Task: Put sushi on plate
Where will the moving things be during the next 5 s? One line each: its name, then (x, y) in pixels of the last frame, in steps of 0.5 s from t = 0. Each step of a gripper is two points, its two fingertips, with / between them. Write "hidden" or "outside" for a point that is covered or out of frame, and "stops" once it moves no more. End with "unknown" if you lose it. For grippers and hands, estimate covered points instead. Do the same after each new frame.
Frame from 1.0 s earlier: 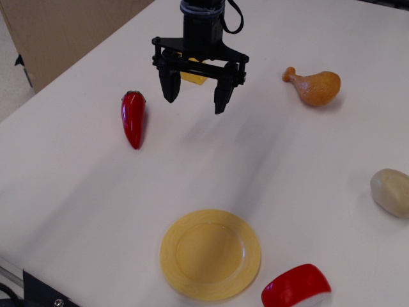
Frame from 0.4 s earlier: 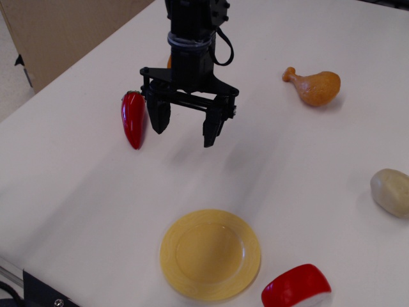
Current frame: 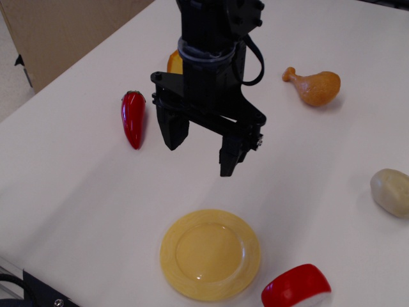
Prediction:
red and white sushi: (297, 289) (297, 289) (297, 289) (297, 288) (297, 285) (282, 262) (246, 191) (188, 173) (171, 190) (189, 207) (193, 230)
black robot gripper: (173, 150)/(225, 176) (203, 200)/(250, 241) (224, 249)/(265, 303) (235, 289)/(274, 306) (248, 299)/(271, 306) (234, 281)/(255, 306) (201, 224)/(227, 247) (154, 205)/(181, 218) (137, 221)/(163, 234) (147, 235)/(179, 260) (144, 251)/(188, 287)

